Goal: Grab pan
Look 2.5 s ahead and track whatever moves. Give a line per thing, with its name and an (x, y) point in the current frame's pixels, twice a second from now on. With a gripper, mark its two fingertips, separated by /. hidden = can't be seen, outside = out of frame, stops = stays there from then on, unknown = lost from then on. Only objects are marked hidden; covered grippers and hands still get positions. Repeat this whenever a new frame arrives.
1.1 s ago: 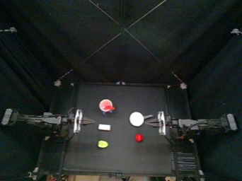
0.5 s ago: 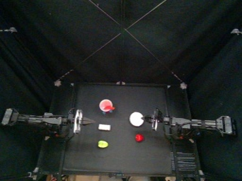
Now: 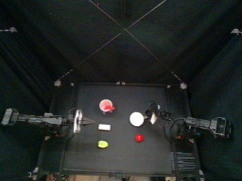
robot's right gripper: (143, 113)/(143, 113) (142, 114)/(143, 114) (140, 116)/(142, 112) (138, 117)/(140, 112) stops

